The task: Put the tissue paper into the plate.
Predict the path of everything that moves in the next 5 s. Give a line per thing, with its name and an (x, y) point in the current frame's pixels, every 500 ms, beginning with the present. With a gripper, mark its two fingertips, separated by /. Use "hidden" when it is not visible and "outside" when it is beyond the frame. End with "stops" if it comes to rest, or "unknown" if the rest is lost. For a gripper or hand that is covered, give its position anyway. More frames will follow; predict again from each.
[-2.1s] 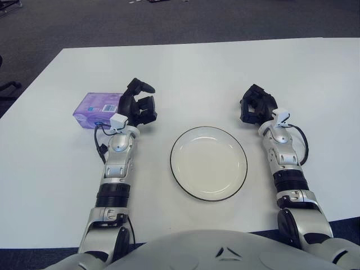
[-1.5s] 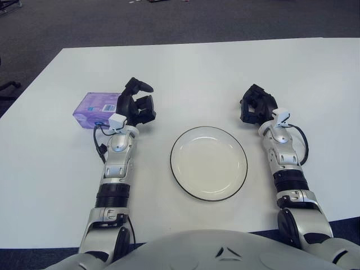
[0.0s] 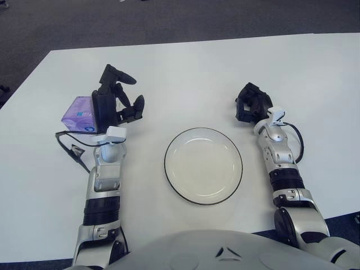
purple tissue pack: (92, 114) (92, 112) (104, 110) (106, 109) (105, 110) (105, 110) (105, 110) (105, 110) (105, 110) (104, 108) (103, 105)
white plate with dark rim: (204, 166) (204, 166) (213, 165) stops
left gripper: (142, 96)/(136, 82) (136, 116)/(127, 99) (118, 130)/(110, 105) (106, 138)/(105, 98) (104, 136)/(105, 82) (105, 134)/(105, 78) (111, 131)/(113, 76) (117, 128)/(121, 75) (119, 129)/(125, 78) (119, 128)/(126, 79) (118, 124)/(123, 78)
right gripper: (239, 100)/(247, 106) (239, 100)/(247, 106) (247, 101)/(255, 107) stops

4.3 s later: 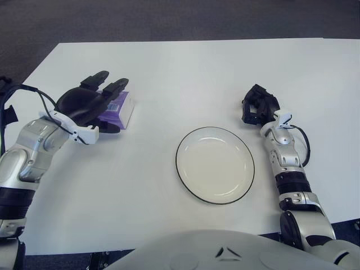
purple tissue pack: (105, 110) (103, 106) (102, 103) (100, 100) (100, 99) (105, 100) (115, 100) (134, 95) (153, 91) (181, 94) (204, 110)
left gripper: (120, 130)/(128, 80) (118, 126)/(124, 78) (117, 122)/(120, 77) (116, 118)/(118, 77) (117, 117)/(118, 81) (121, 117)/(123, 85) (130, 118)/(133, 86) (147, 116)/(152, 80) (164, 114)/(171, 74) (186, 121)/(201, 76) (204, 140)/(226, 96)

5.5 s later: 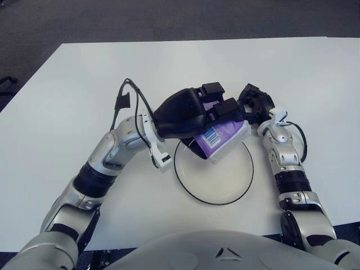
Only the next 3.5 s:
purple tissue pack: (217, 129) (217, 132) (218, 135) (222, 141) (231, 152) (231, 161) (219, 164) (206, 167)
white plate with dark rim: (214, 166) (214, 166) (214, 166) (214, 166) (214, 167) (211, 165) (205, 161) (199, 157)
left gripper: (206, 158)/(243, 120) (206, 161)/(244, 125) (206, 164)/(245, 131) (207, 167)/(250, 134) (210, 170)/(260, 134) (209, 170)/(265, 132) (206, 165)/(261, 126) (202, 160)/(257, 120)
right gripper: (240, 102)/(249, 107) (240, 101)/(248, 106) (239, 100)/(247, 105) (238, 98)/(244, 101) (237, 93)/(238, 90) (237, 91)/(235, 85) (239, 94)/(236, 88) (242, 97)/(237, 90)

